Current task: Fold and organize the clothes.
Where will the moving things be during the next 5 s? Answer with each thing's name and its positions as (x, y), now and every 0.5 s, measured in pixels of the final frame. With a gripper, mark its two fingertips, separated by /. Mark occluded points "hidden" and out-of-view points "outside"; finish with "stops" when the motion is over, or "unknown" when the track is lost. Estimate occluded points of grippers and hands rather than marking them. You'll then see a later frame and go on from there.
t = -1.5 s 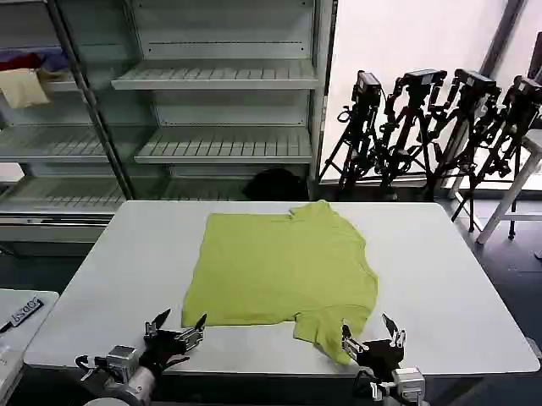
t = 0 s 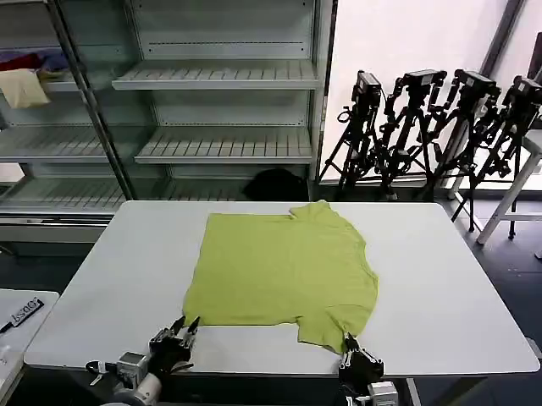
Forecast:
lime green T-shirt: (286, 273) (286, 265) (286, 257) (286, 250) stops
robot's left gripper: (194, 318)/(194, 318) (193, 307)/(193, 307) (192, 282)/(192, 282) (195, 266)/(195, 266) (183, 263)/(211, 265) (176, 260)/(205, 263) (182, 273)/(211, 276) (194, 282)/(200, 282) (182, 283)/(211, 286) (196, 285)/(197, 285) (200, 285)/(200, 285)
robot's right gripper: (345, 328)/(345, 328) (349, 305)/(349, 305) (350, 270)/(350, 270) (344, 252)/(344, 252) (332, 249)/(361, 245) (352, 261)/(381, 258) (373, 271)/(380, 270) (376, 277)/(376, 277) (360, 282)/(388, 279) (373, 282)/(373, 282) (357, 286)/(386, 283)

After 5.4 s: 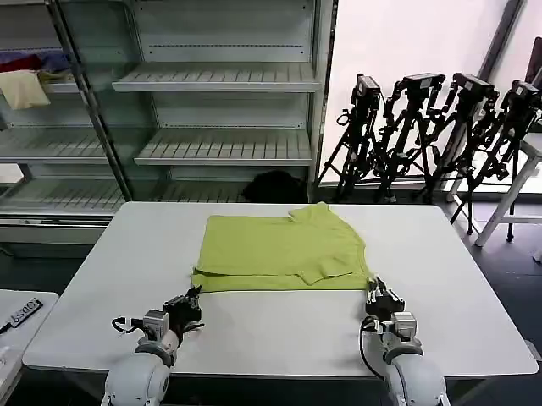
lime green T-shirt: (285, 253) (286, 253) (286, 253) (288, 255) (290, 259) (292, 266) stops
robot's left gripper: (199, 285)/(201, 285) (200, 285)/(202, 286) (202, 285)/(202, 285) (200, 282)/(200, 282) (207, 271)/(211, 272) (197, 274)/(227, 278) (198, 277)/(228, 282) (199, 279)/(228, 283) (200, 279)/(230, 284) (198, 281)/(228, 286) (193, 283)/(223, 289)
robot's right gripper: (357, 286)/(386, 284) (366, 287)/(366, 287) (364, 294)/(364, 294) (373, 284)/(373, 284) (367, 272)/(399, 274) (369, 278)/(403, 279) (374, 266)/(412, 268) (379, 265)/(417, 269) (365, 272)/(398, 273) (359, 279)/(390, 279) (366, 292)/(396, 292)

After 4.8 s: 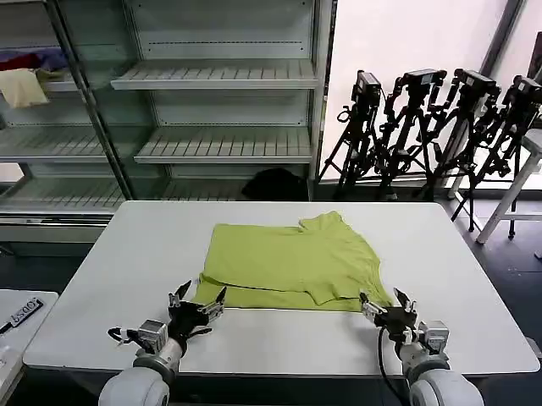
lime green T-shirt: (292, 266) (292, 266) (292, 266) (293, 266) (294, 267) (293, 276) (289, 291) (287, 297) stops
robot's left gripper: (195, 280)/(225, 285) (190, 286)/(220, 291) (196, 290)/(217, 295) (207, 296)/(207, 296) (208, 297)/(208, 297) (203, 303)/(203, 303) (190, 328)/(190, 328) (165, 328)/(198, 336) (168, 295)/(202, 302) (182, 252)/(212, 257) (189, 237)/(215, 242)
robot's right gripper: (363, 287)/(394, 287) (368, 297)/(399, 296) (367, 298)/(395, 297) (380, 301)/(380, 301) (381, 300)/(381, 300) (382, 309)/(382, 309) (379, 328)/(379, 328) (363, 329)/(398, 328) (369, 293)/(404, 293) (341, 246)/(369, 245) (327, 232)/(353, 231)

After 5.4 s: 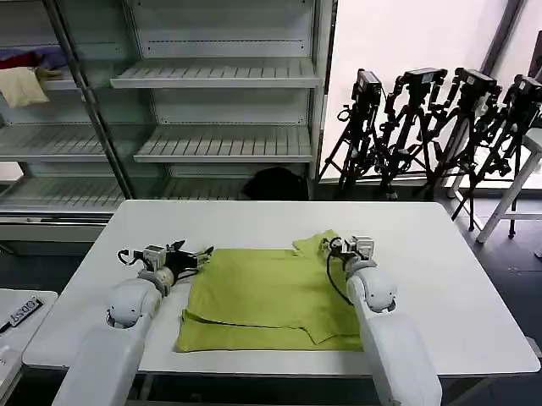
lime green T-shirt: (285, 298) (285, 298) (285, 295) (284, 293) (284, 291) (282, 301) (282, 307) stops
robot's left gripper: (188, 239)/(213, 244) (197, 245)/(211, 247) (206, 250)/(207, 250) (207, 247)/(207, 247) (200, 242)/(200, 242) (203, 252)/(204, 252) (203, 274)/(203, 274) (200, 287)/(201, 287) (187, 280)/(215, 291) (183, 284)/(213, 291) (185, 296)/(203, 298)
robot's right gripper: (324, 233)/(348, 231) (323, 235)/(337, 234) (329, 238)/(329, 238) (330, 235)/(330, 235) (335, 230)/(335, 230) (339, 255)/(339, 255) (350, 274)/(350, 274) (334, 288)/(363, 284) (346, 288)/(376, 284) (365, 252)/(398, 251) (372, 236)/(405, 237)

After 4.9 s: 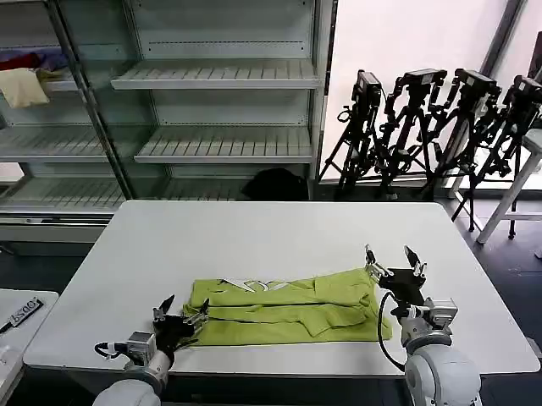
lime green T-shirt: (283, 310) (285, 310) (287, 310) (251, 304) (218, 301) (217, 301) (234, 301) (238, 302) (242, 304) stops
robot's left gripper: (184, 294)/(203, 295) (196, 302)/(197, 302) (202, 302)/(202, 302) (172, 281)/(172, 281) (114, 257)/(114, 257) (190, 264)/(190, 264) (240, 273)/(240, 273) (263, 284)/(263, 284) (259, 281)/(289, 290) (271, 280)/(301, 288) (227, 262)/(257, 266)
robot's right gripper: (370, 238)/(404, 238) (375, 234)/(409, 235) (379, 233)/(413, 234) (385, 235)/(418, 237) (386, 245)/(419, 247) (386, 251)/(418, 253) (382, 253)/(414, 255) (381, 253)/(413, 254) (378, 254)/(410, 255) (373, 254)/(405, 255) (362, 257)/(394, 256)

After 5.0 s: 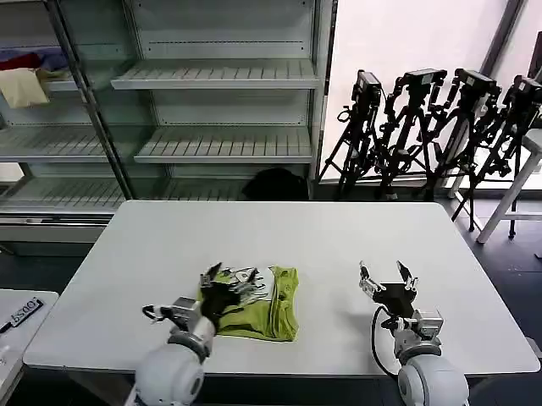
lime green T-shirt: (245, 304) (245, 304) (245, 304) (246, 304) (246, 303) (225, 299) (163, 281) (133, 263) (157, 268) (200, 285) (220, 289)
robot's left gripper: (227, 262)/(257, 266) (194, 284)/(223, 286) (184, 289)/(213, 289) (206, 295)/(207, 295) (213, 297)/(213, 297) (198, 283)/(198, 283) (113, 253)/(113, 253) (93, 219)/(93, 219) (196, 253)/(196, 253) (240, 262)/(267, 276) (259, 265)/(289, 281)
robot's right gripper: (362, 257)/(394, 256) (361, 260)/(393, 258) (363, 260)/(394, 259) (364, 259)/(395, 258) (365, 258)/(397, 258) (367, 257)/(399, 256) (368, 259)/(400, 259) (373, 263)/(405, 263) (374, 269)/(406, 269) (356, 266)/(387, 266) (306, 272)/(334, 272)

